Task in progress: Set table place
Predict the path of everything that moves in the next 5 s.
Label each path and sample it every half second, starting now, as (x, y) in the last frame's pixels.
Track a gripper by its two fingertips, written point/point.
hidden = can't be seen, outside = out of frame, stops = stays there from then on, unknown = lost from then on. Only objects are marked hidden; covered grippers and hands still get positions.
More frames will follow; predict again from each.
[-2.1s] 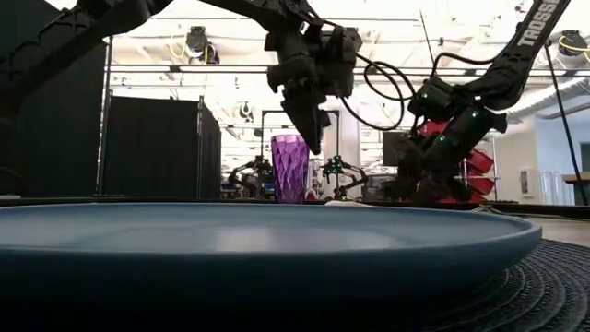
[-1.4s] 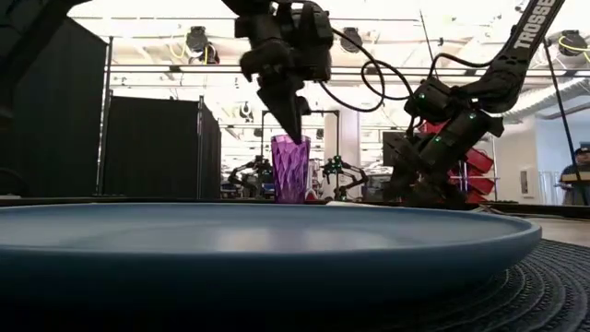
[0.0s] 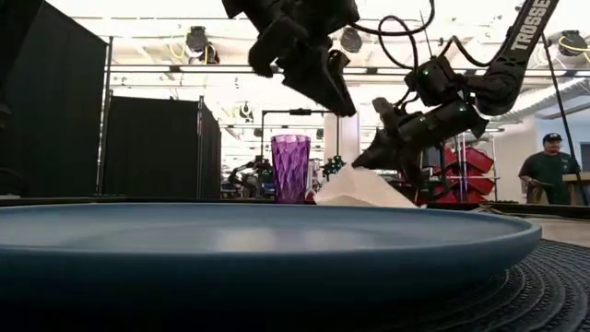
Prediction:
white paper napkin: (361, 191) (348, 175) (341, 175) (338, 166) (338, 170) (336, 168) (334, 164) (333, 163) (328, 162) (320, 158) (317, 151)
left gripper: (346, 117)/(355, 113) (346, 114)/(357, 108) (303, 132)/(316, 125) (330, 115)/(341, 98) (339, 116)/(353, 99) (339, 132)/(354, 119) (348, 137)/(363, 124) (352, 138)/(362, 127) (345, 131)/(349, 127) (306, 103)/(310, 100) (251, 41)/(254, 38)
right gripper: (353, 167)/(352, 163) (324, 136)/(324, 133) (324, 124)/(322, 120) (329, 104)/(328, 100) (328, 114)/(326, 110) (331, 113)/(329, 109) (334, 98)/(333, 95) (336, 96)/(334, 93) (337, 94)/(336, 90) (328, 89)/(327, 86) (301, 87)/(299, 83)

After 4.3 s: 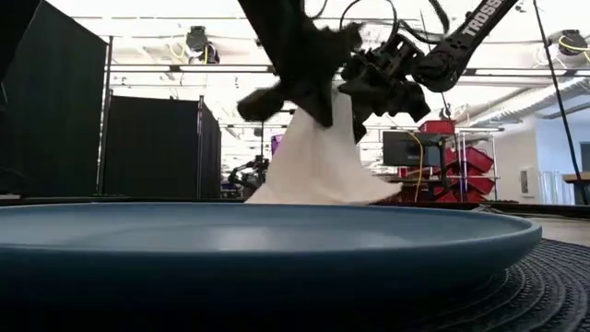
white paper napkin: (322, 160) (319, 154) (315, 147) (251, 172) (241, 173) (245, 187) (248, 195) stops
left gripper: (327, 127)/(332, 125) (273, 66)/(276, 63) (218, 5)/(220, 1) (202, 26)/(206, 21) (182, 30)/(185, 27) (181, 34)/(185, 30) (182, 34)/(186, 30) (190, 52)/(194, 47) (223, 100)/(228, 95) (243, 105)/(248, 100) (239, 122)/(243, 117)
right gripper: (338, 90)/(337, 87) (312, 88)/(310, 84) (285, 85)/(283, 82) (215, 113)/(213, 109) (194, 116)/(192, 113) (217, 103)/(214, 85) (267, 65)/(264, 41) (357, 24)/(354, 1) (399, 22)/(399, 0) (425, 5)/(424, 0) (416, 19)/(416, 11)

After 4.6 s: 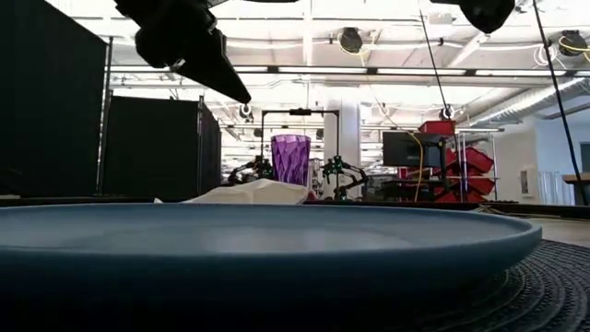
white paper napkin: (248, 195) (248, 195) (248, 195) (248, 195) (248, 195) (246, 194) (239, 194) (217, 192) (182, 193) (175, 195) (174, 196)
left gripper: (246, 104)/(251, 99) (237, 126)/(242, 121) (228, 148)/(232, 144) (221, 167)/(225, 163) (219, 202)/(225, 197) (217, 203)/(222, 199) (203, 202)/(208, 198) (182, 191)/(187, 187) (153, 193)/(159, 190) (155, 201)/(161, 198) (146, 205)/(155, 202)
right gripper: (430, 1)/(429, 0) (413, 23)/(413, 14) (397, 46)/(397, 28) (383, 65)/(383, 40) (384, 65)/(386, 40) stops

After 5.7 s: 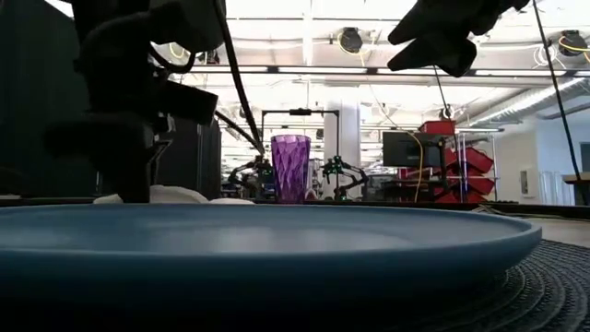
left gripper: (135, 211)/(146, 207) (166, 184)/(172, 180) (155, 160)/(163, 155) (158, 163)/(166, 157) (138, 172)/(150, 167) (132, 187)/(144, 183) (132, 196)/(145, 192) (131, 200)/(144, 196) (134, 202)/(143, 199) (136, 203)/(141, 201) (132, 199)/(137, 197)
right gripper: (387, 66)/(388, 40) (387, 67)/(388, 41) (398, 67)/(402, 39) (405, 59)/(413, 27) stops

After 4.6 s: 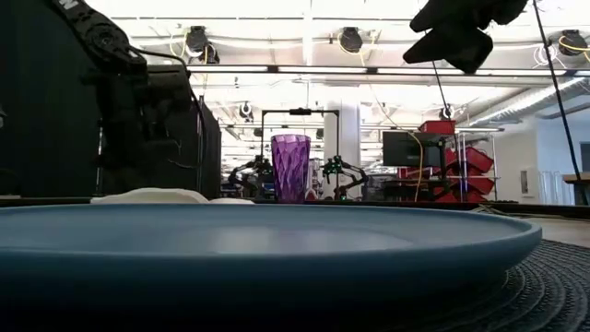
white paper napkin: (170, 198) (167, 198) (165, 198) (159, 197) (147, 198) (134, 198) (121, 201) (110, 203) stops
left gripper: (136, 203)/(141, 201) (131, 199)/(136, 196) (125, 194)/(130, 192) (117, 191)/(122, 188) (104, 189)/(110, 187) (91, 188)/(97, 185) (82, 193)/(88, 191) (75, 199)/(82, 197) (70, 200)/(84, 197) (59, 201)/(90, 195) (87, 183)/(120, 178)

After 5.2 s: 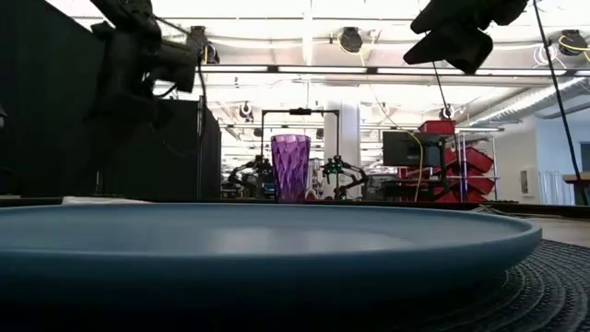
left gripper: (107, 171)/(139, 167) (223, 70)/(227, 56) (232, 53)/(235, 41) (201, 110)/(206, 103) (209, 153)/(216, 147) (202, 186)/(210, 182) (201, 194)/(211, 190) (199, 201)/(213, 198) stops
right gripper: (403, 60)/(409, 29) (372, 116)/(367, 101) (294, 145)/(278, 128) (263, 172)/(243, 160) (278, 197)/(259, 186) (286, 205)/(265, 196) (286, 205)/(265, 196) (286, 205)/(265, 196) (286, 205)/(265, 197) (285, 206)/(267, 200) (280, 207)/(270, 203)

